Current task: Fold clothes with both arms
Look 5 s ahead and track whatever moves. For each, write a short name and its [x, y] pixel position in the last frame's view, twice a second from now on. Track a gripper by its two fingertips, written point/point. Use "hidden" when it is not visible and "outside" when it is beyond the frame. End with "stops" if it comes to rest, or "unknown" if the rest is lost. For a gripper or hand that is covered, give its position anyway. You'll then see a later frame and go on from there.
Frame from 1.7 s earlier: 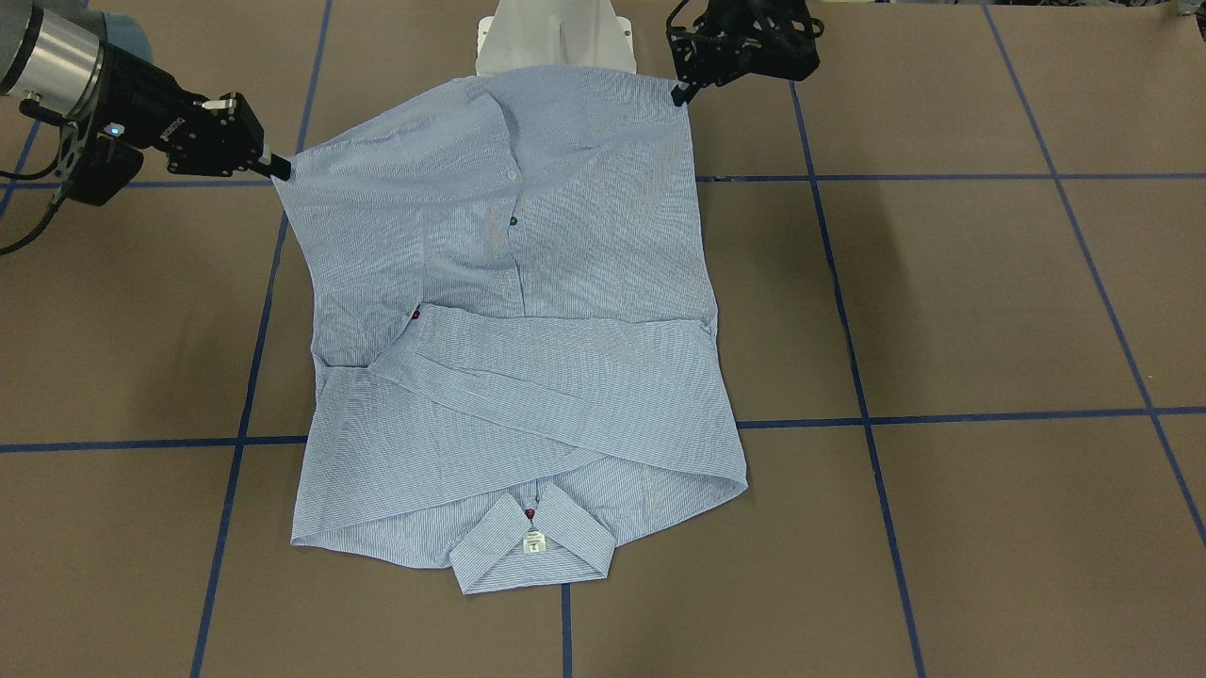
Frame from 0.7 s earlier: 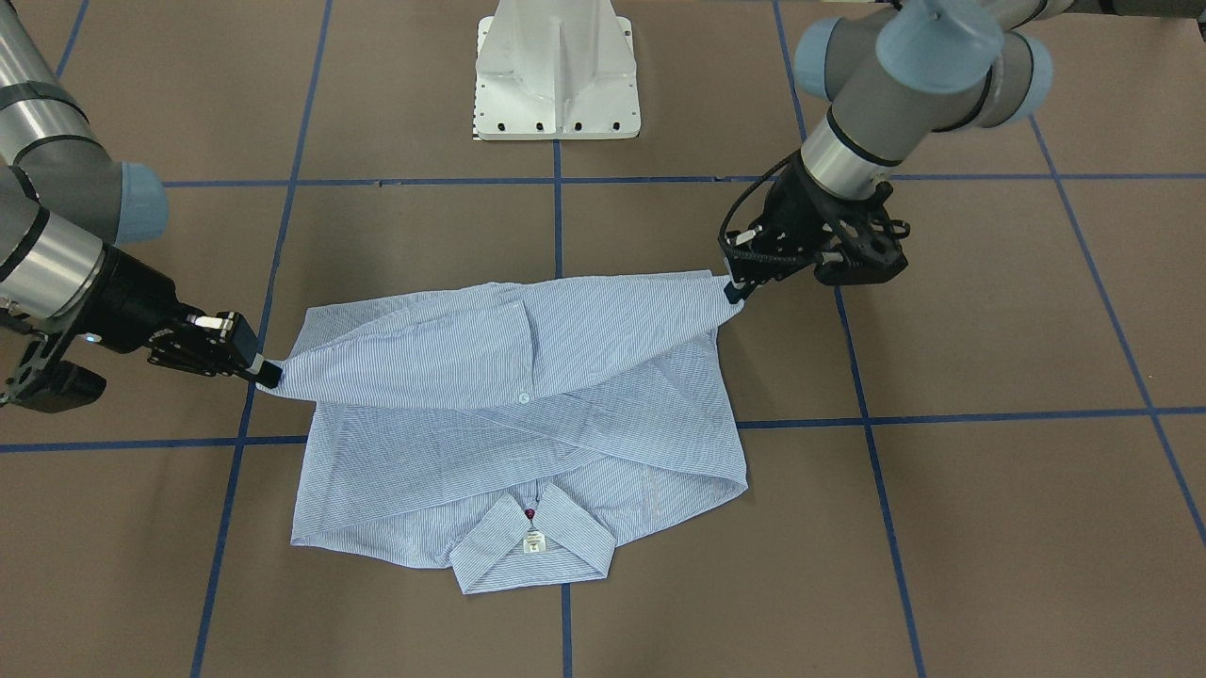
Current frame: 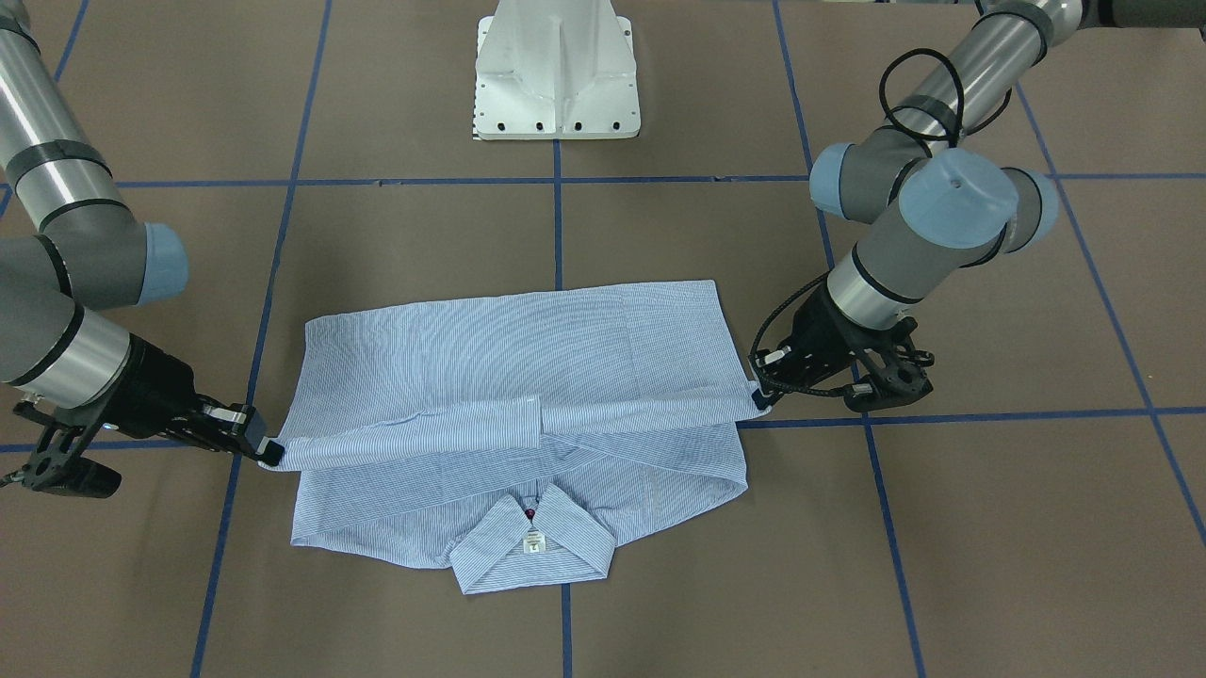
light blue striped shirt: [518, 426] [518, 426] [518, 426] [518, 426] [518, 426] [518, 426] [518, 426] [518, 426] [518, 426] [514, 415] [506, 397]
robot's left gripper: [760, 403]/[759, 403] [755, 418]/[754, 418] [756, 427]/[755, 427] [773, 425]/[738, 429] [785, 417]/[728, 426] stops
robot's right gripper: [280, 457]/[279, 457] [278, 466]/[277, 466] [290, 468]/[288, 468] [303, 469]/[274, 467] [339, 419]/[284, 420] [342, 369]/[289, 373] [346, 355]/[294, 358] [349, 344]/[302, 347] [341, 334]/[327, 336] [333, 320]/[333, 320] [342, 253]/[342, 253]

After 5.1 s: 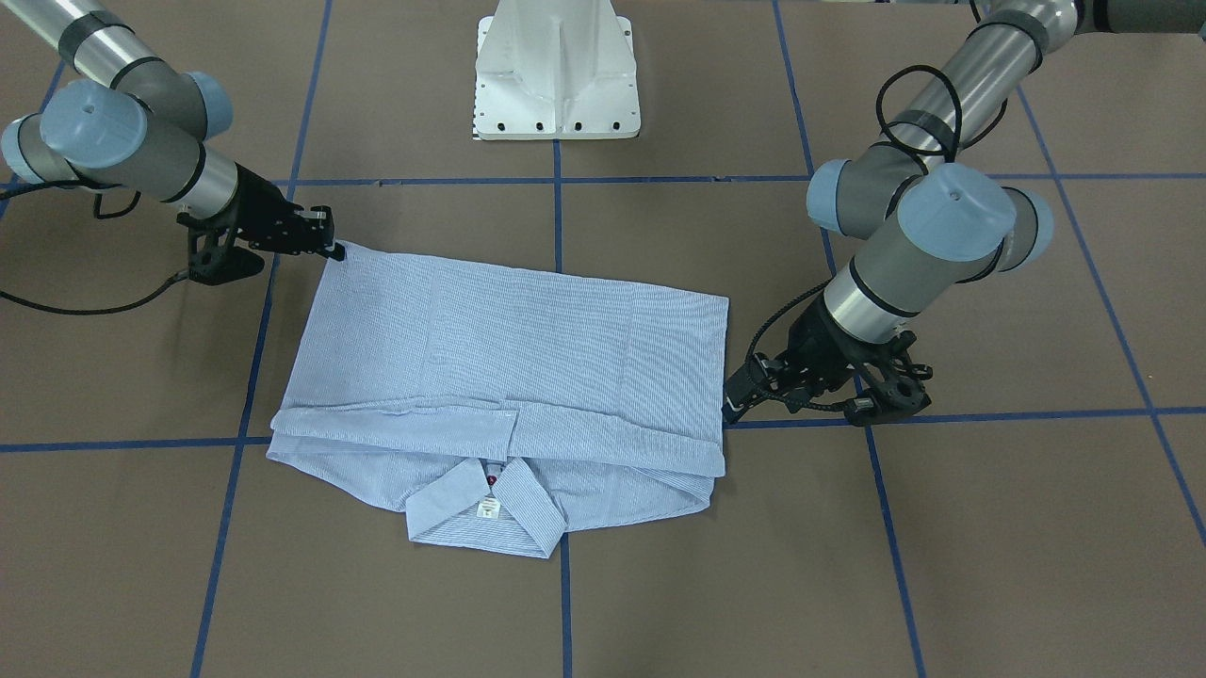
light blue striped shirt: [505, 395] [477, 330] [448, 265] [441, 251] [441, 252] [441, 252] [441, 252] [441, 252] [446, 255] [459, 261] [472, 267]
robot's left gripper: [785, 410]/[728, 418] [784, 409]/[727, 417] [784, 408]/[727, 416] [780, 396]/[723, 401] [729, 325]/[675, 328] [674, 269]/[624, 282] [666, 252]/[620, 270] [669, 260]/[627, 279] [657, 268]/[636, 277] [645, 272]/[645, 272] [665, 297]/[665, 297]
robot's right gripper: [341, 244]/[341, 244] [337, 139]/[337, 139] [368, 72]/[367, 72] [395, 64]/[373, 78] [385, 101]/[339, 133] [350, 130]/[303, 164] [344, 137]/[297, 170] [343, 139]/[296, 172] [340, 141]/[293, 174] stops

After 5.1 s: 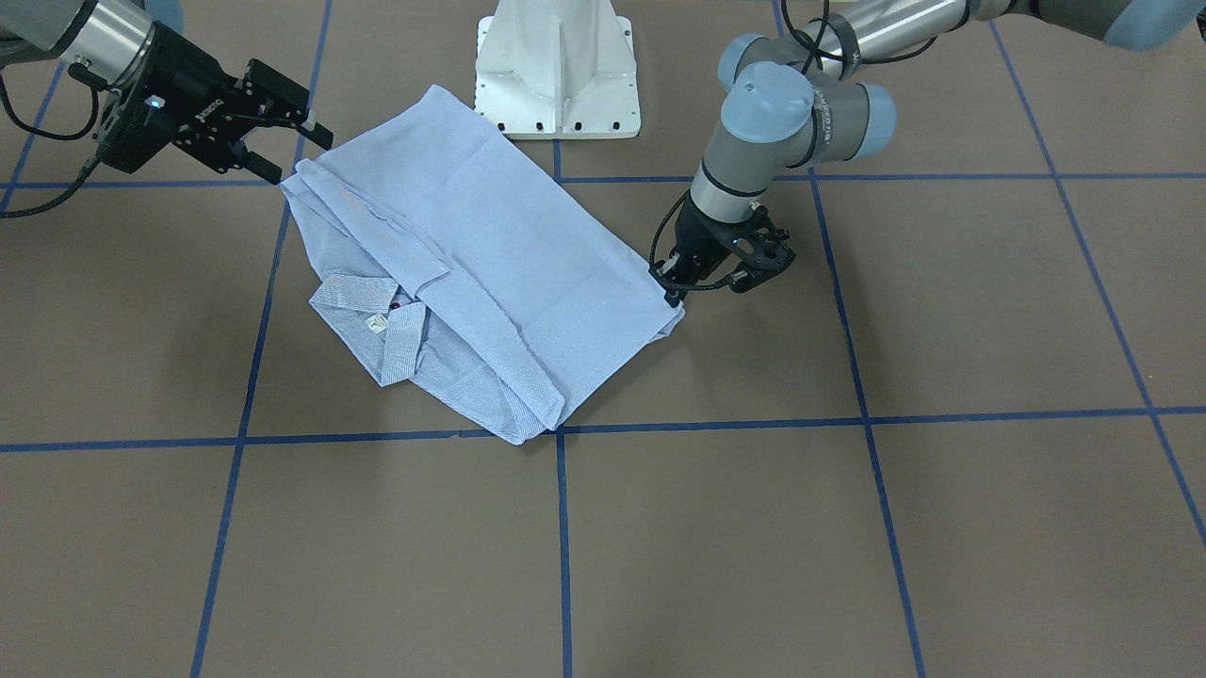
light blue striped shirt: [473, 267] [495, 302] [518, 340] [536, 382] [541, 392] stops
robot's left gripper: [669, 303]/[669, 303] [676, 399]/[676, 399] [669, 500]/[669, 500] [664, 540]/[664, 540] [690, 527]/[654, 537] [746, 449]/[691, 459] [795, 327]/[740, 328] [804, 268]/[751, 263] [798, 264]/[745, 259] [788, 262]/[735, 256] [783, 261]/[730, 256]
robot's right gripper: [332, 146]/[284, 179] [320, 152]/[272, 184] [311, 159]/[263, 189] [307, 169]/[258, 198] [312, 192]/[262, 219] [366, 226]/[305, 247] [460, 267]/[388, 278] [528, 329]/[456, 337] [549, 370]/[480, 377] [534, 371]/[467, 378] [528, 370]/[462, 376]

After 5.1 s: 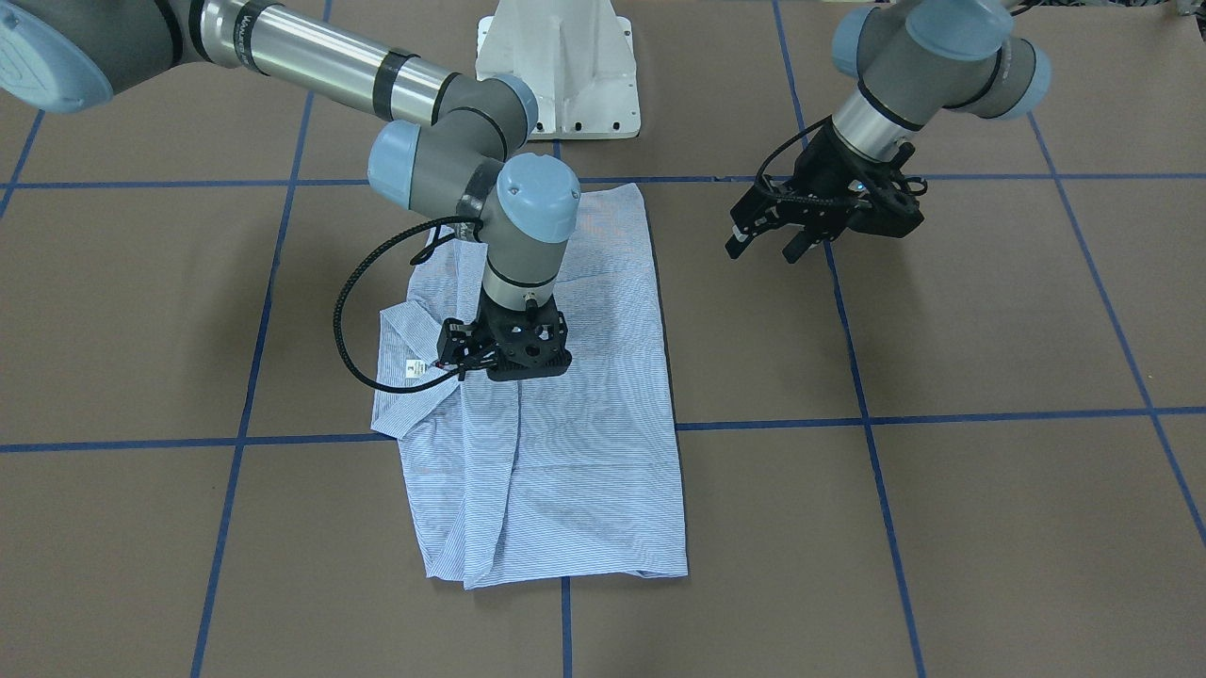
robot's left gripper: [782, 261]/[729, 255] [776, 259]/[723, 254] [763, 254]/[710, 249] [734, 243]/[682, 237] [723, 240]/[670, 232] [691, 218]/[641, 213] [652, 188]/[605, 190] [640, 196]/[598, 202] [646, 202]/[605, 209] [640, 205]/[606, 211] [634, 207]/[610, 211]
robot's right gripper: [527, 370]/[462, 376] [513, 369]/[449, 376] [474, 373]/[407, 380] [376, 366]/[303, 376] [350, 348]/[274, 360] [372, 286]/[296, 301] [402, 222]/[327, 236] [424, 198]/[352, 211] stops

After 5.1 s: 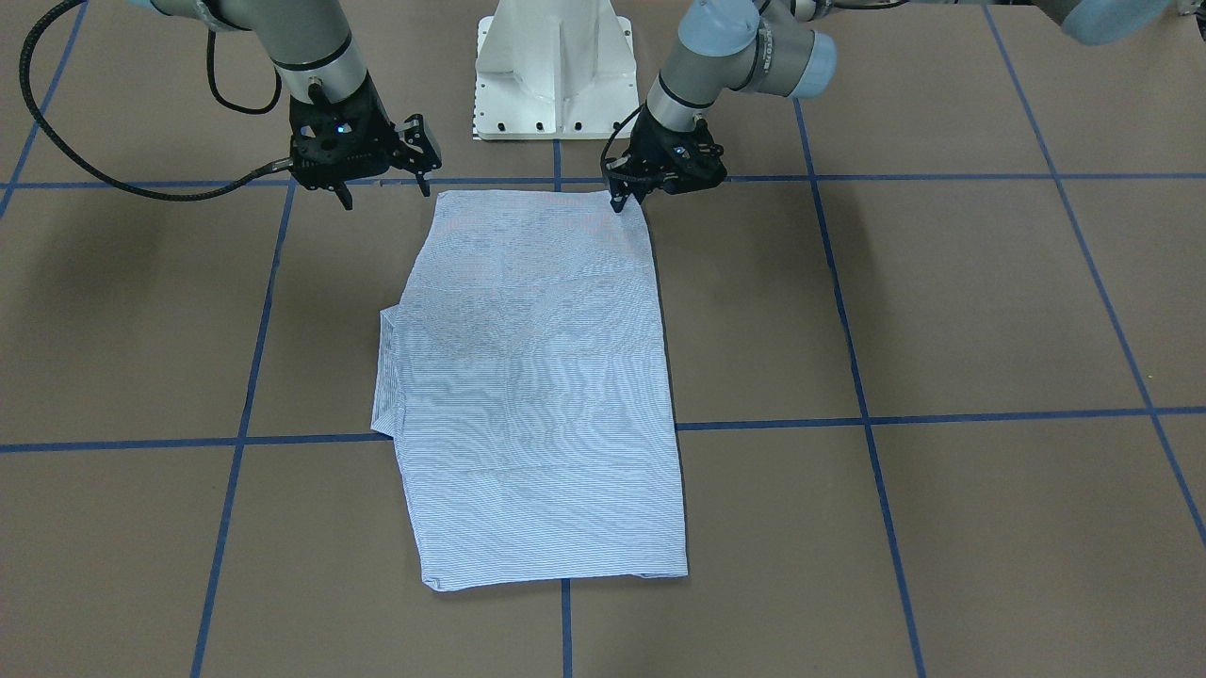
light blue striped shirt: [537, 392] [537, 392] [537, 392] [537, 392] [537, 392] [537, 392] [537, 392] [536, 391] [534, 387] [534, 376] [536, 359]
robot's left gripper: [633, 207]/[611, 211] [620, 207]/[619, 207] [618, 204]/[617, 204] [616, 201]/[615, 201] [615, 200]/[614, 200] [615, 200]/[614, 200] [615, 200]/[615, 200] [616, 201]/[615, 201] [617, 202]/[616, 202] [617, 202]/[616, 202] [612, 194]/[611, 194]
robot's right gripper: [425, 193]/[355, 206] [434, 190]/[364, 199] [455, 187]/[392, 190] [468, 190]/[413, 179] [468, 198]/[417, 180] [485, 206]/[436, 187] [481, 213]/[432, 193] [479, 214]/[433, 195] [467, 212]/[450, 205] [462, 209]/[458, 207] [464, 198]/[461, 197]

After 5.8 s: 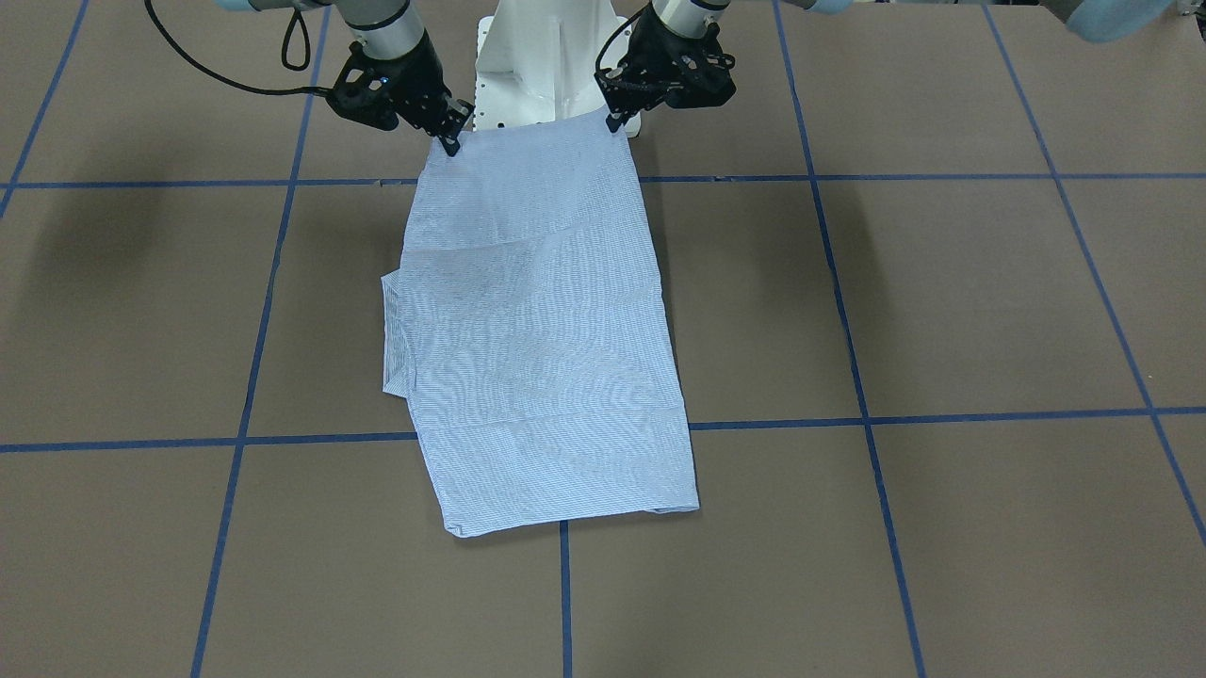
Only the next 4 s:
light blue striped shirt: [539, 333] [542, 274] [543, 242] [545, 229] [546, 216] [548, 232] [550, 257] [553, 279] [556, 293]
robot's left gripper: [611, 132]/[611, 132] [613, 85]/[613, 85] [607, 29]/[607, 29] [616, 14]/[616, 14] [623, 46]/[622, 46] [635, 116]/[635, 116] [647, 176]/[646, 176] [654, 242]/[654, 243] [660, 264]/[659, 264]
robot's right gripper: [455, 154]/[452, 154] [455, 103]/[452, 102] [464, 38]/[461, 37] [460, 34]/[457, 34] [451, 83]/[448, 82] [457, 133]/[454, 132] [466, 196]/[463, 195] [476, 246]/[473, 245] [484, 283]/[480, 282]

